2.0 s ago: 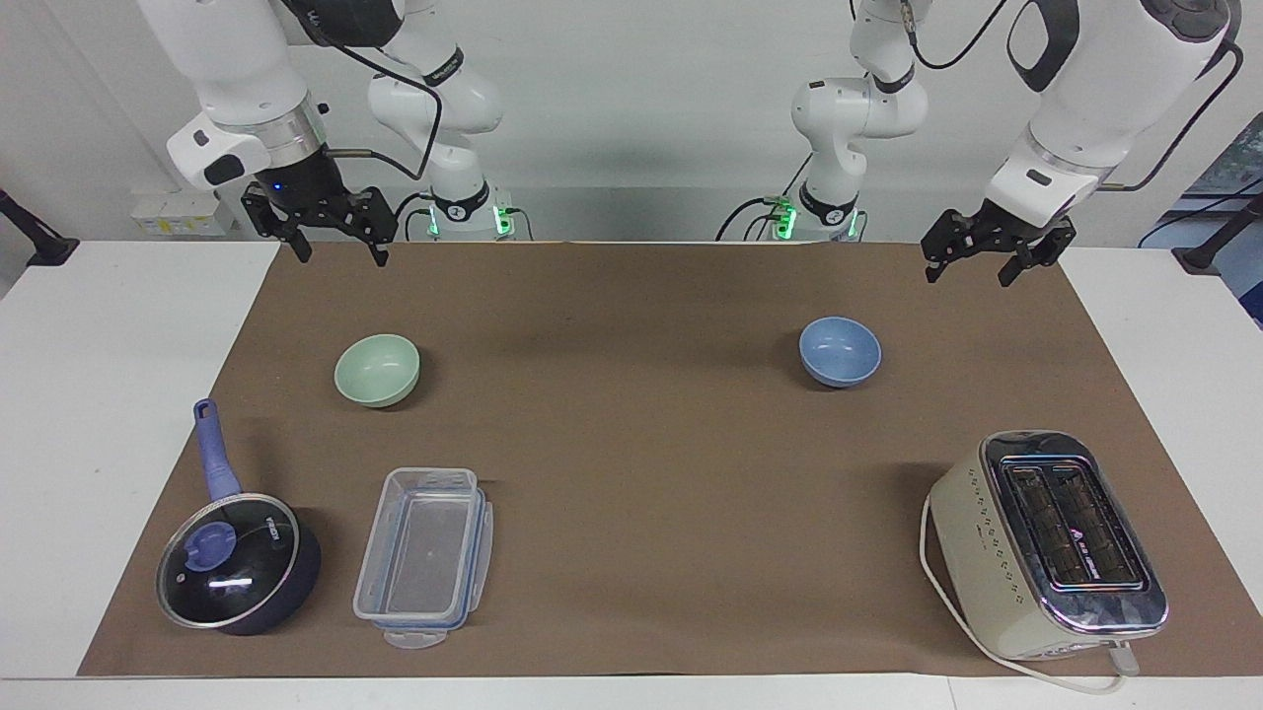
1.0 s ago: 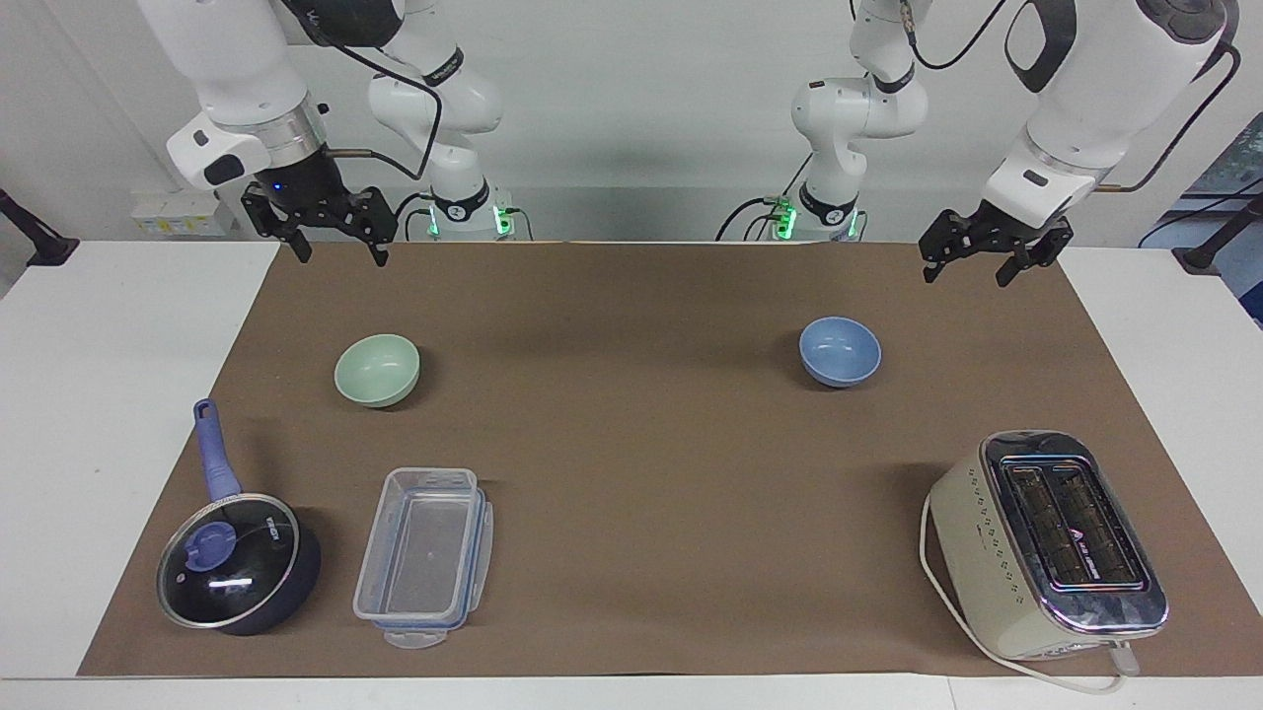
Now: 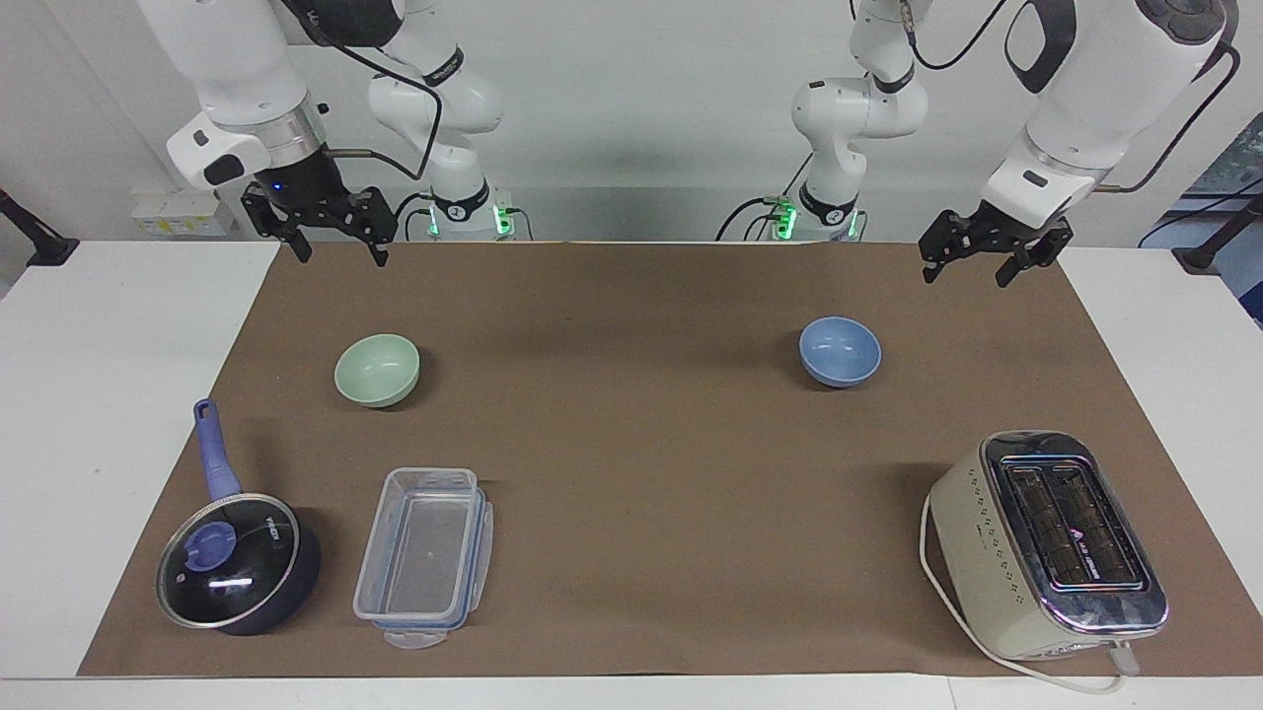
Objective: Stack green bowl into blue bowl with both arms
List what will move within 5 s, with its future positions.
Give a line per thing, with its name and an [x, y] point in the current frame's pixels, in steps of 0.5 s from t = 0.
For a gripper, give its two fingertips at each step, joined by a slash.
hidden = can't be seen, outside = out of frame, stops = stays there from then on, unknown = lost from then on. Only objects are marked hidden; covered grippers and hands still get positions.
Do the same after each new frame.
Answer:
blue bowl: [841, 351] [841, 351] [841, 351] [841, 351] [841, 351] [841, 351] [833, 352] [830, 348] [807, 331] [722, 315] [678, 313]
robot's left gripper: [935, 277]/[1003, 278] [934, 277]/[1002, 279] [926, 285]/[992, 286] [882, 322]/[943, 327] [830, 337]/[885, 347] [851, 349]/[904, 364] [857, 363]/[878, 369] [872, 362]/[874, 363] [851, 344]/[853, 344] [762, 327]/[765, 327] [699, 325]/[701, 326]

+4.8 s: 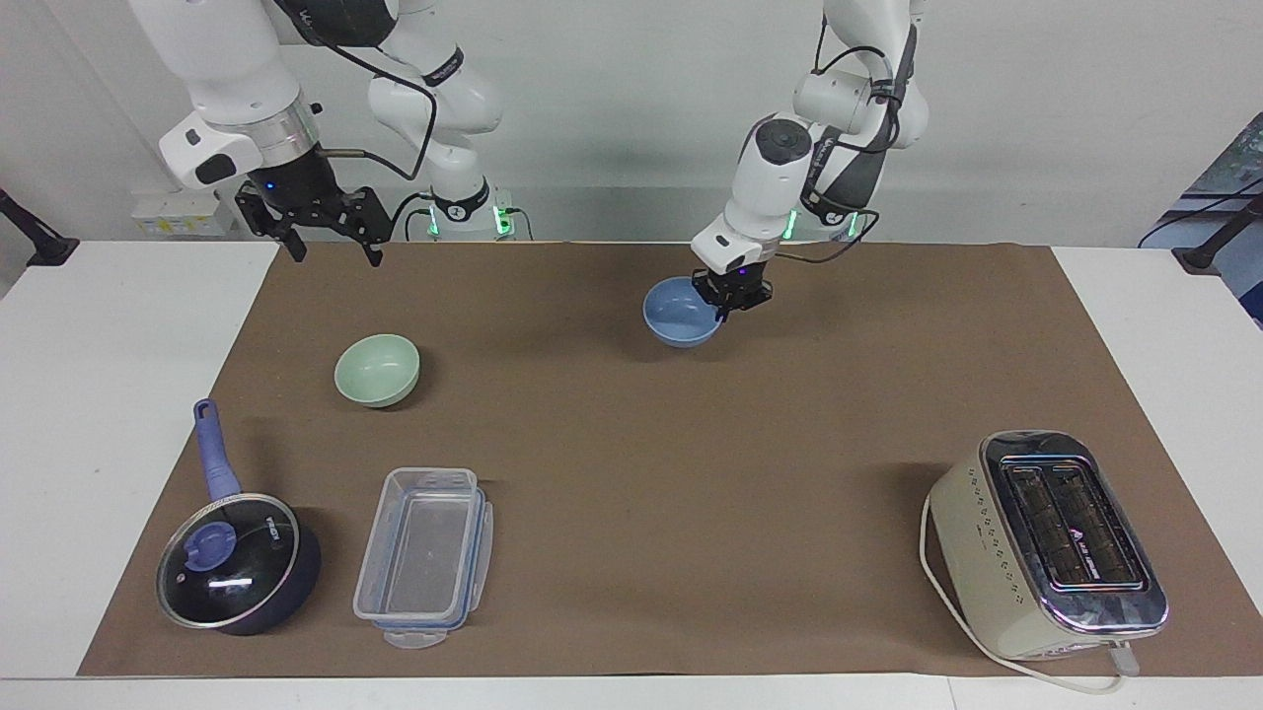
green bowl: [377, 371] [377, 371] [377, 371] [377, 371] [377, 371] [377, 371] [377, 371] [377, 371] [382, 371] [392, 351] [458, 311]
robot's left gripper: [717, 322]/[719, 322] [689, 333]/[708, 337] [727, 344]/[780, 348] [853, 342]/[911, 344] [926, 290]/[992, 292] [939, 263]/[1007, 264] stops
robot's right gripper: [303, 255]/[374, 259] [303, 255]/[373, 260] [287, 269]/[357, 275] [292, 308]/[357, 314] [289, 351]/[348, 355] [310, 374]/[363, 377] [322, 380]/[367, 381] [330, 380]/[364, 380] [340, 379]/[349, 379] [349, 357]/[351, 357] [410, 313]/[413, 312]

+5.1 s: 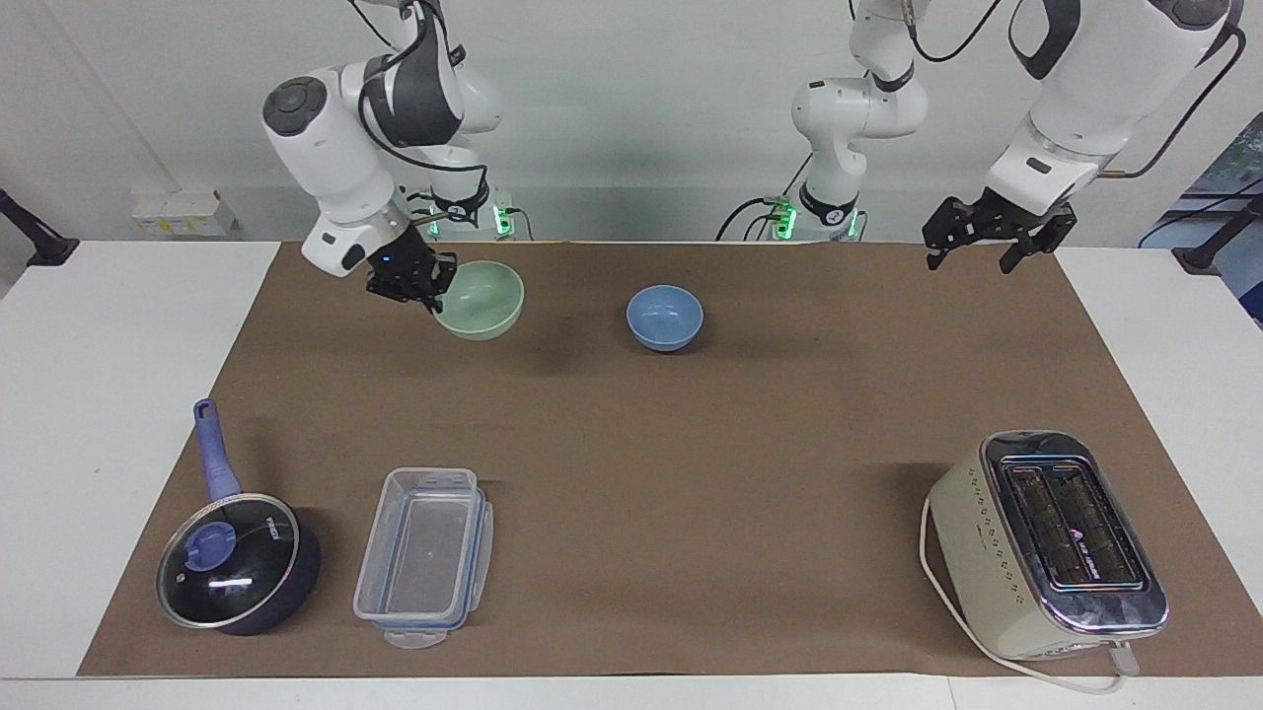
green bowl: [478, 300] [604, 288] [662, 288] [669, 301] [668, 305] stops
robot's left gripper: [938, 264]/[1007, 265] [938, 264]/[1007, 265] [938, 264]/[1007, 265] [938, 264]/[1007, 265] [938, 264]/[1007, 265] [938, 264]/[1007, 265] [938, 264]/[1007, 265] [937, 262]/[1006, 263] [933, 264]/[1000, 265] [880, 299]/[940, 304] [775, 320]/[831, 327]
robot's right gripper: [439, 309]/[442, 308] [557, 296]/[559, 295] [621, 295]/[623, 294] [630, 307]/[632, 307] [632, 314]/[634, 313] [634, 316]/[637, 316] [633, 316]/[635, 316] [626, 316]/[630, 316] [606, 312]/[639, 308] [455, 297]/[514, 297] [319, 280]/[389, 287]

